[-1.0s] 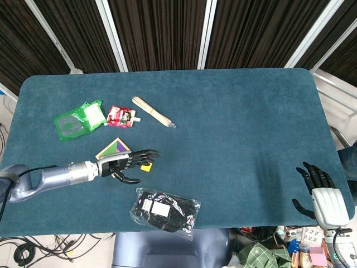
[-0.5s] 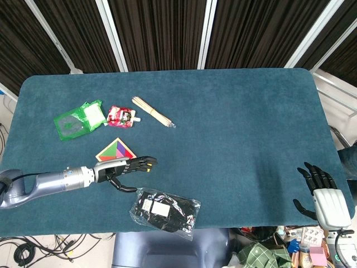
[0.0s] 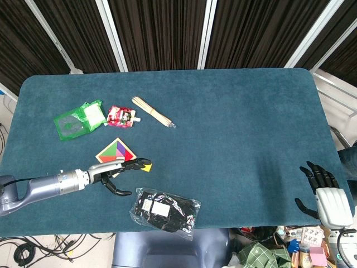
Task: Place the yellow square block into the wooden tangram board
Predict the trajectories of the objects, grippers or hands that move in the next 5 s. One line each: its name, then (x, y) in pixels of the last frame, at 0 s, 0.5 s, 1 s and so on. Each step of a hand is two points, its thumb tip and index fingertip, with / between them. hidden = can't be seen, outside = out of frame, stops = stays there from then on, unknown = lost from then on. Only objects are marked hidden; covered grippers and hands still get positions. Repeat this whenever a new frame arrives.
yellow square block: (146, 166) (146, 166) (146, 166) (146, 166) (146, 166) (146, 166) (146, 166) (146, 165) (137, 159) (122, 154) (116, 159)
left robot hand: (132, 193)/(151, 163) (123, 182)/(141, 157) (129, 174)/(143, 154) (137, 169)/(147, 154) (139, 169)/(146, 156) (142, 172)/(148, 160) (142, 172)/(148, 161) (142, 171)/(148, 160) (133, 165)/(139, 154) (119, 160)/(124, 149) (114, 164)/(117, 153)

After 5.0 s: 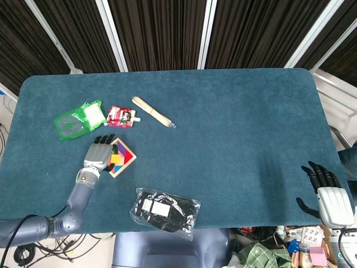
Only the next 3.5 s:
left robot hand: (114, 165)/(116, 154) (117, 165)/(120, 154) (117, 166)/(120, 155) (117, 166)/(120, 155) (118, 166)/(120, 156) (118, 166)/(121, 154) (119, 165)/(121, 152) (114, 158)/(119, 131)

